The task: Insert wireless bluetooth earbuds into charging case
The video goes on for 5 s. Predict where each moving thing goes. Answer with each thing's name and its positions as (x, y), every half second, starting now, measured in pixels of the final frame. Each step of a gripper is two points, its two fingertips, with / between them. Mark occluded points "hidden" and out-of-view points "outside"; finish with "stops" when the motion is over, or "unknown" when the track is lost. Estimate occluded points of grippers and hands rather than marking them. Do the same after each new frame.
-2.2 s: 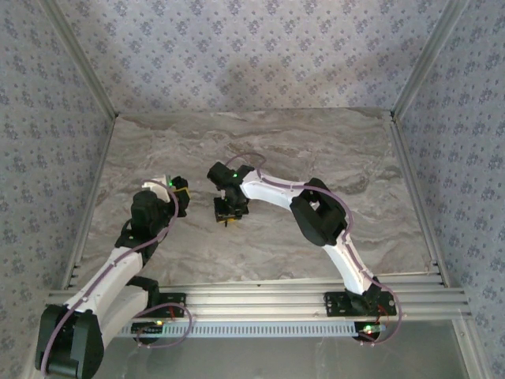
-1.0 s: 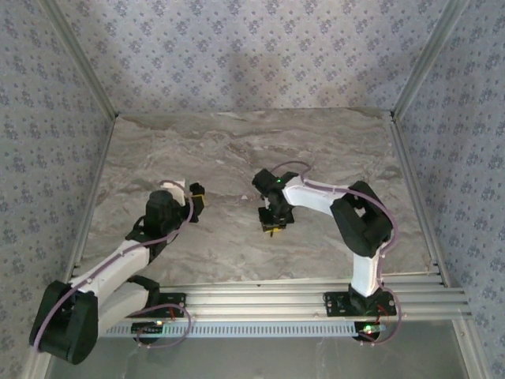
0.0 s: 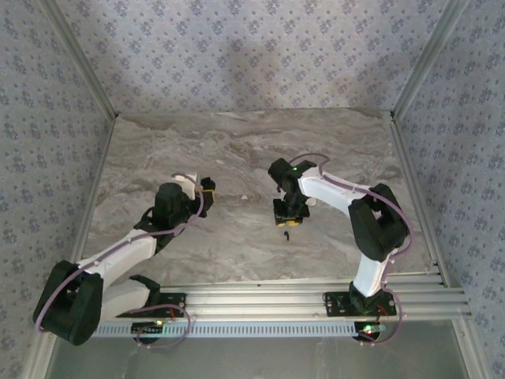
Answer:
round black charging case: (208, 185) (208, 185) (208, 185) (208, 185) (211, 184) (229, 183) (244, 185) (259, 186) (268, 186) stops
small black earbud: (286, 235) (286, 235) (286, 235) (287, 236) (288, 233) (286, 219) hidden hidden hidden hidden hidden
robot's left gripper: (208, 191)/(212, 191) (209, 190)/(212, 191) (209, 190)/(212, 191) (209, 190)/(212, 191) (209, 190)/(212, 191) (232, 191)/(235, 193) (263, 190)/(265, 193) (269, 192)/(271, 196) stops
robot's right gripper: (282, 226)/(289, 226) (281, 231)/(288, 231) (281, 234)/(288, 233) (283, 236)/(289, 236) (285, 236)/(289, 236) (283, 208)/(286, 208) (285, 180)/(287, 180) (271, 185)/(274, 184) stops

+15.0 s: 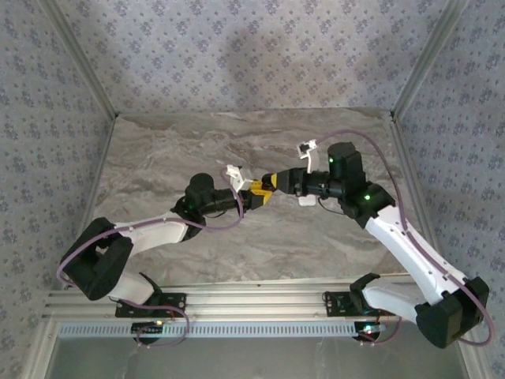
round black charging case: (269, 182) (273, 186) (273, 187) (274, 188) (275, 190) (279, 192) (283, 194) (287, 200) stops
robot's left gripper: (269, 188)/(271, 191) (273, 191)/(274, 194) (274, 191)/(275, 195) (273, 191)/(275, 195) (274, 186)/(275, 189) (283, 184)/(285, 184) (285, 195)/(288, 194) (288, 205)/(291, 203) (284, 206)/(292, 202) (257, 192)/(274, 190) (151, 169)/(180, 164)
robot's right gripper: (272, 181)/(277, 180) (279, 178)/(287, 177) (271, 180)/(278, 179) (273, 182)/(277, 181) (285, 179)/(291, 179) (317, 183)/(325, 186) (319, 188)/(327, 192) (320, 189)/(327, 193) (320, 189)/(327, 193) (321, 187)/(333, 193) (337, 189)/(363, 192)

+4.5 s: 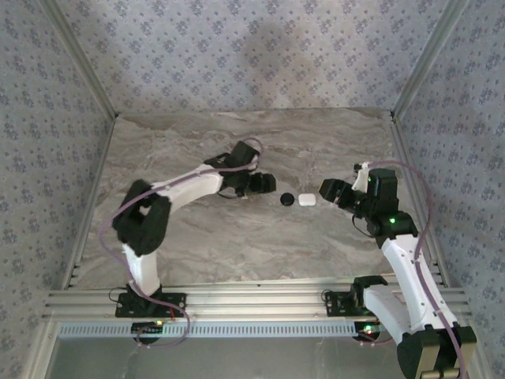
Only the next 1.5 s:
robot's left gripper: (256, 191)/(273, 189) (150, 170)/(179, 165) (140, 188)/(168, 185) (139, 184)/(166, 180)
robot's right gripper: (321, 187)/(334, 193) (337, 189)/(363, 192) (333, 187)/(358, 187) (331, 185)/(356, 183)

